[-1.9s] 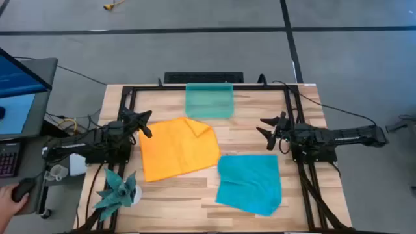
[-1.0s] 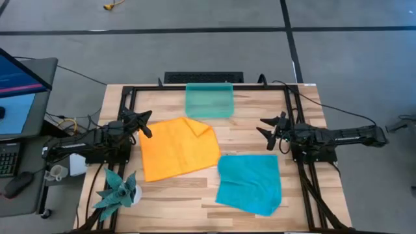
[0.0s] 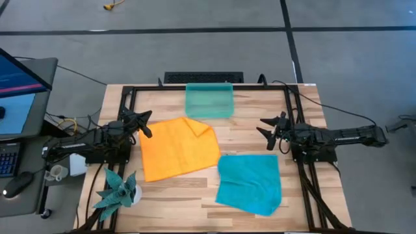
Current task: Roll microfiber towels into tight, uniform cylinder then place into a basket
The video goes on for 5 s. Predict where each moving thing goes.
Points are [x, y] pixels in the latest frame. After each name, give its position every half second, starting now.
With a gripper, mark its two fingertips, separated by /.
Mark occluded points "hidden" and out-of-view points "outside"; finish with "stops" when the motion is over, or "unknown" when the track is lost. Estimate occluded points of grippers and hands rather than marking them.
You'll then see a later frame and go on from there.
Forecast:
robot's right gripper: [256, 128]/[260, 120] [256, 128]/[260, 120] [256, 128]/[260, 120] [256, 127]/[260, 119] [257, 125]/[260, 117] [263, 119]/[266, 109] [248, 121]/[252, 111] [230, 135]/[232, 124] [216, 156]/[215, 145] [210, 168]/[208, 157] [212, 166]/[210, 156]

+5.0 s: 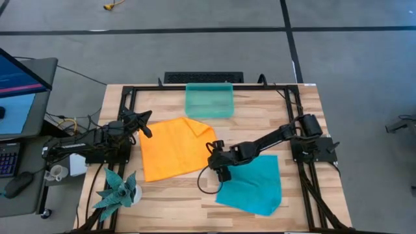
robot's left gripper: [152, 111]/[152, 112] [152, 111]/[152, 112] [152, 111]/[152, 112] [152, 111]/[152, 112] [153, 111]/[153, 111] [156, 114]/[159, 118] [155, 116]/[156, 122] [157, 110]/[159, 117] [168, 122]/[169, 128] [167, 149]/[167, 154] [164, 172]/[164, 177]
robot's right gripper: [212, 166]/[210, 156] [213, 160]/[213, 154] [213, 158]/[213, 157] [210, 159]/[210, 158] [212, 158]/[212, 158] [213, 155]/[213, 155] stops

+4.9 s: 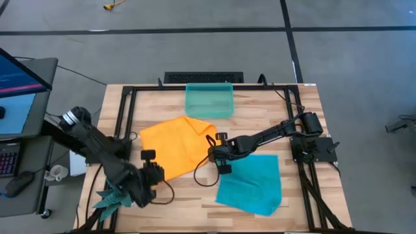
orange microfiber towel: [178, 148] [178, 148] [178, 148] [178, 148] [178, 148] [179, 148] [184, 149] [188, 150] [193, 151] [195, 144] [197, 132]
robot's left gripper: [163, 169]/[163, 173] [163, 177]/[164, 181] [164, 181]/[165, 188] [164, 179]/[165, 187] [162, 176]/[163, 183] [163, 173]/[164, 176] [169, 174]/[169, 175] [166, 162]/[166, 162] [171, 151]/[171, 151] [171, 118]/[171, 118] [168, 108]/[168, 108]
robot's right gripper: [215, 154]/[215, 153] [215, 154]/[215, 154] [215, 154]/[215, 153] [215, 155]/[215, 154] [215, 154]/[215, 153] [216, 156]/[216, 156] [222, 156]/[222, 155] [221, 152]/[221, 152] [229, 130]/[229, 130] [235, 121]/[235, 120] [235, 110]/[236, 109]

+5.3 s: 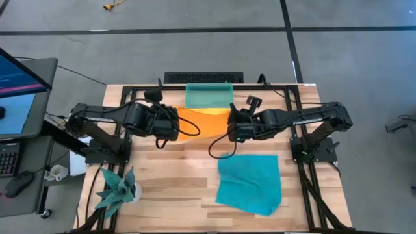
orange microfiber towel: [198, 124] [196, 118] [197, 125] [196, 141] [196, 141] stops
robot's left gripper: [167, 108]/[167, 108] [161, 89]/[161, 89] [162, 120]/[162, 120] [159, 142]/[159, 142] [164, 132]/[164, 132] [162, 130]/[162, 130] [169, 131]/[169, 131] [165, 136]/[165, 136] [165, 148]/[165, 148] [164, 142]/[164, 142] [165, 141]/[165, 141]
robot's right gripper: [237, 113]/[238, 112] [234, 102]/[234, 101] [230, 128]/[230, 127] [228, 155]/[229, 155] [227, 145]/[228, 145] [226, 144]/[226, 143] [228, 141]/[228, 140] [227, 144]/[228, 143] [222, 158]/[222, 158] [227, 148]/[227, 148] [227, 145]/[227, 145]

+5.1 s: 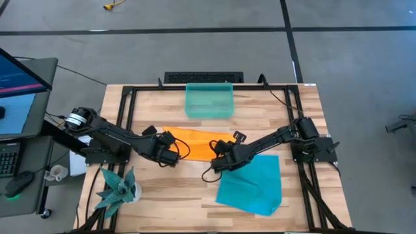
orange microfiber towel: [196, 144] [196, 144] [196, 144] [197, 145] [198, 145] [198, 145] [198, 145] [198, 145] [200, 143] [203, 141] [203, 140]
teal microfiber towel: [250, 183] [250, 183] [250, 183] [250, 183] [250, 183] [250, 183] [250, 183] [251, 182] [256, 171] [263, 153] [263, 151]
robot's left gripper: [165, 141]/[165, 141] [165, 139]/[166, 141] [163, 137]/[166, 141] [165, 137]/[167, 141] [175, 138]/[177, 142] [187, 138]/[189, 142] [189, 139]/[191, 143] [190, 142]/[191, 146] stops
robot's right gripper: [227, 145]/[227, 145] [227, 145]/[227, 145] [226, 144]/[228, 142] [226, 144]/[230, 138] [236, 140]/[239, 134] [251, 134]/[255, 129] [250, 154]/[252, 150] [251, 170]/[252, 166] [259, 149]/[262, 145] [263, 124]/[267, 121] [254, 140]/[258, 136]

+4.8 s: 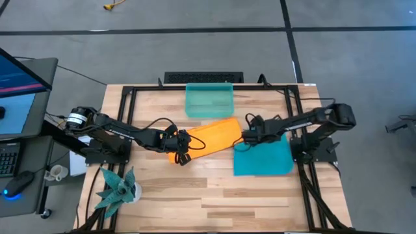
orange microfiber towel: [203, 140] [203, 140] [203, 140] [203, 139] [203, 139] [203, 139] [203, 139] [203, 139] [203, 139] [204, 141] [204, 152]
teal microfiber towel: [263, 151] [263, 151] [263, 150] [267, 138] [270, 127] [269, 123] stops
robot's left gripper: [188, 142]/[190, 146] [189, 142]/[190, 146] [189, 142]/[191, 146] [189, 142]/[191, 146] [189, 142]/[191, 146] [189, 146]/[191, 150] [189, 146]/[190, 150] [189, 144]/[191, 149] [193, 146]/[194, 151] [192, 159]/[194, 163] [199, 179]/[198, 183]
robot's right gripper: [261, 130]/[265, 127] [246, 152]/[249, 148] [248, 160]/[250, 156] [262, 136]/[266, 132] [266, 116]/[270, 114] [268, 117]/[272, 114] [250, 127]/[253, 123] [227, 152]/[228, 147] [230, 153]/[230, 148] stops

